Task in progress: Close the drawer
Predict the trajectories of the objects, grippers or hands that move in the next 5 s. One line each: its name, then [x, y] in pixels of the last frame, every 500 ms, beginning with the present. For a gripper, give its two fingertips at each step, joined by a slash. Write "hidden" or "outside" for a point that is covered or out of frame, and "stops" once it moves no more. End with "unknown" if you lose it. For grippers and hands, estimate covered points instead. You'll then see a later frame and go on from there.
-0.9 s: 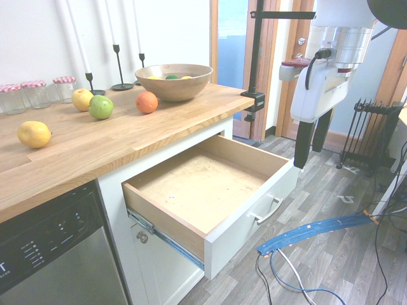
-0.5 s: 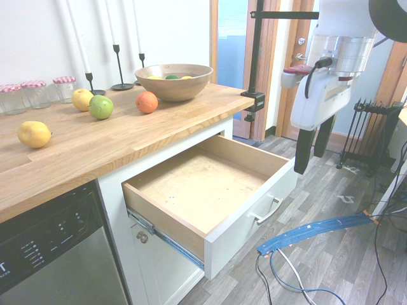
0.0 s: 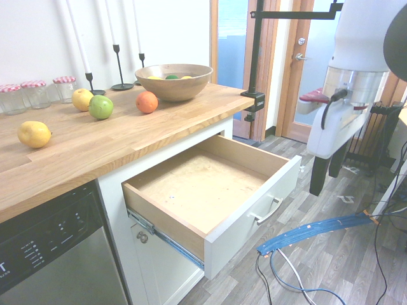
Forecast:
white wooden drawer: [212, 197] [212, 197] [212, 197] [212, 197] [212, 197] [212, 197] [212, 197] [212, 197] [211, 196] [204, 192] [194, 186]
black-fingered robot gripper: [314, 194]/[333, 177] [319, 220]/[337, 203] [314, 237]/[330, 218] [306, 246]/[322, 227] [303, 245]/[317, 227] [304, 239]/[314, 229] [303, 235]/[308, 231] [294, 230]/[297, 227] [280, 222]/[283, 221] [267, 214]/[270, 213] [249, 207]/[252, 206]

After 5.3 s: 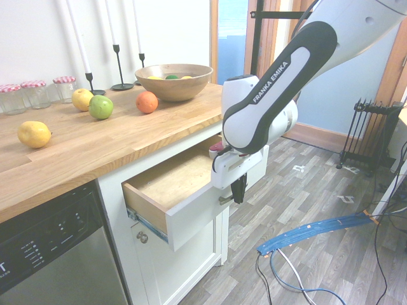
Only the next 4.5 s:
white wooden drawer: [187, 182] [181, 178] [175, 175] [169, 171] [166, 169] stops
black-fingered robot gripper: [238, 203]/[241, 201] [228, 197]/[231, 195] [218, 190]/[221, 189] [209, 184]/[211, 183] [205, 181]/[209, 180] [206, 181]/[209, 180] [205, 181]/[208, 180] [222, 183]/[229, 179] [253, 187]/[266, 177] [284, 191]/[303, 175]

